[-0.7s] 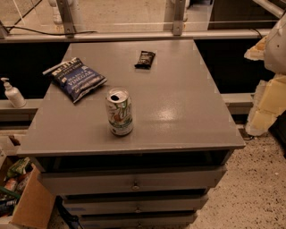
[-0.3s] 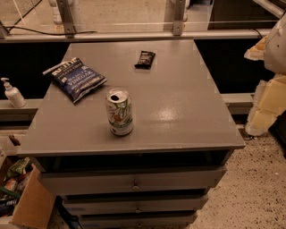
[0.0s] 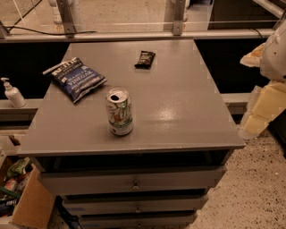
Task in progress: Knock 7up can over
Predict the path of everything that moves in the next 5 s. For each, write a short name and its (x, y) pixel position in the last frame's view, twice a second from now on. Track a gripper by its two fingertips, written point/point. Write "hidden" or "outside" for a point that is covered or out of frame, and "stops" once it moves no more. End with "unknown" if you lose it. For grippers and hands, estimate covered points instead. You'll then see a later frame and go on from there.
7up can: (119, 112) (119, 112) (119, 112) (119, 112) (119, 112) (119, 112) (119, 112) (118, 111) (118, 102) (121, 87) (133, 79)
robot gripper: (241, 61)/(244, 136) (216, 77)/(215, 146) (184, 91)/(185, 156) (169, 97)/(172, 161) (158, 96)/(160, 159) (147, 93)/(148, 152) (134, 88)/(132, 143) (116, 98)/(113, 134) (114, 95)/(112, 121) (118, 82)/(116, 107) (132, 75)/(131, 99)

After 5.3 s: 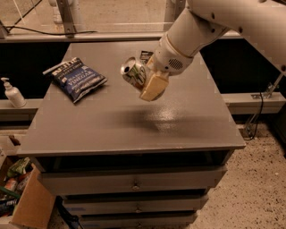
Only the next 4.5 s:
7up can: (142, 79) (160, 87) (167, 95) (170, 101) (171, 103) (171, 106) (171, 112) stops
robot gripper: (144, 75)/(144, 98) (163, 83)/(163, 106) (171, 90)/(171, 113) (175, 92)/(175, 119) (177, 87)/(176, 123) (178, 84)/(177, 126) (181, 82)/(180, 126) (186, 81)/(186, 131) (194, 82)/(194, 139) (201, 85)/(199, 143)

